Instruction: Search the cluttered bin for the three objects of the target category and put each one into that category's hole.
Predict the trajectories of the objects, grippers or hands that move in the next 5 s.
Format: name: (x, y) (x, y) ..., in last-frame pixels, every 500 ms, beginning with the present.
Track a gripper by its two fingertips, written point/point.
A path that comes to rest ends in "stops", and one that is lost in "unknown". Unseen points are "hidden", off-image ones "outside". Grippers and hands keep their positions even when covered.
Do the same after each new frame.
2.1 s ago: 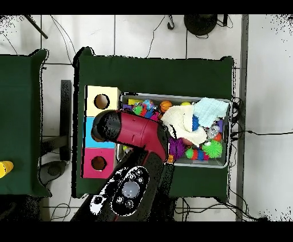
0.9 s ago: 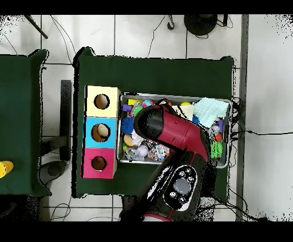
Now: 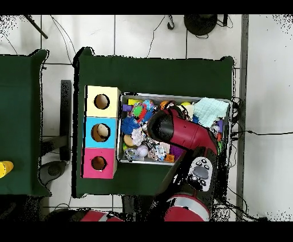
cream cloth: (184, 124) (184, 124) (184, 124) (184, 124) (184, 124) (182, 123) (177, 122) (170, 122) (160, 126) (149, 127) (144, 130)
gripper: (179, 104)/(186, 110) (179, 108)/(186, 113) (178, 114)/(185, 119) (183, 117)/(183, 117) (183, 116)/(183, 116) (181, 116)/(181, 116) (174, 118)/(174, 118) (170, 119)/(170, 119) (157, 125)/(157, 125) (144, 121)/(153, 127) (146, 110)/(155, 116)

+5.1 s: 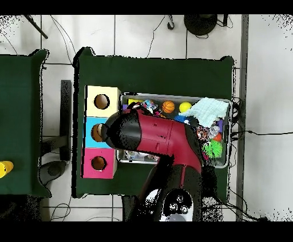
gripper: (148, 107)/(157, 112) (157, 104)/(166, 111) (165, 100)/(174, 107) (177, 101)/(185, 107) (185, 105)/(193, 111) (191, 107)/(199, 112) (191, 108)/(199, 114) (187, 111)/(195, 116) (183, 115)/(190, 119) (190, 113)/(197, 118) (199, 115)/(206, 120)

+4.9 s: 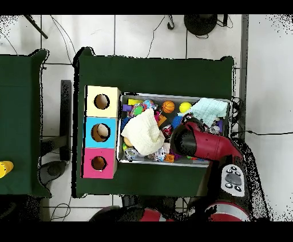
gripper: (195, 115)/(203, 119) (200, 117)/(208, 122) (204, 129)/(211, 134) (205, 136)/(212, 142) (203, 135)/(210, 141) (198, 132)/(205, 138) (194, 132)/(201, 137) (190, 129)/(197, 134) (189, 128)/(196, 133) (190, 130)/(198, 135) (195, 131)/(203, 135)

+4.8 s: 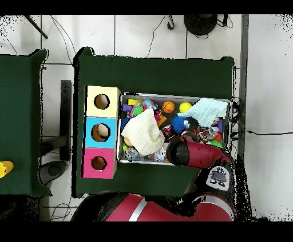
gripper: (193, 131)/(200, 135) (198, 131)/(205, 135) (198, 132)/(205, 136) (196, 136)/(203, 141) (198, 140)/(205, 144) (200, 141)/(207, 145) (200, 140)/(208, 144) (201, 137)/(208, 141) (201, 133)/(208, 137) (200, 132)/(207, 137) (197, 133)/(205, 138)

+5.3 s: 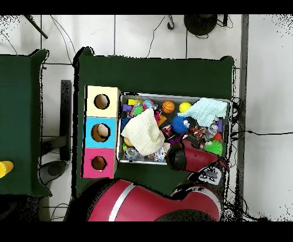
crumpled red patterned paper ball: (199, 131) (198, 129) (197, 127) (197, 127) (198, 127) (198, 125) (197, 122) (198, 119) (200, 118) (197, 121) (192, 124)
gripper: (195, 134)/(203, 138) (193, 127)/(201, 132) (194, 121)/(201, 126) (196, 123)/(202, 127) (202, 126)/(202, 126) (202, 124)/(203, 124) (200, 119)/(200, 120) (200, 116)/(201, 117) (204, 115)/(204, 115) (200, 118)/(200, 118) (195, 123)/(195, 123)

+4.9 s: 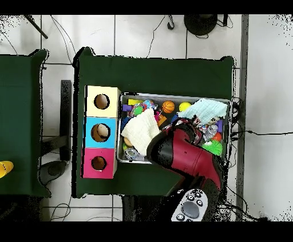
crumpled red patterned paper ball: (193, 124) (187, 124) (174, 126) (156, 127) (135, 128) (116, 133) (111, 139) (112, 142) (113, 147) (108, 154) (102, 160)
gripper: (197, 122)/(197, 122) (188, 123)/(189, 123) (178, 122)/(179, 123) (164, 121)/(164, 121) (137, 124)/(138, 124) (123, 130)/(123, 131) (119, 138)/(119, 139) (121, 139)/(122, 139) (122, 145)/(122, 145) (115, 151)/(115, 152) (108, 157)/(108, 157)

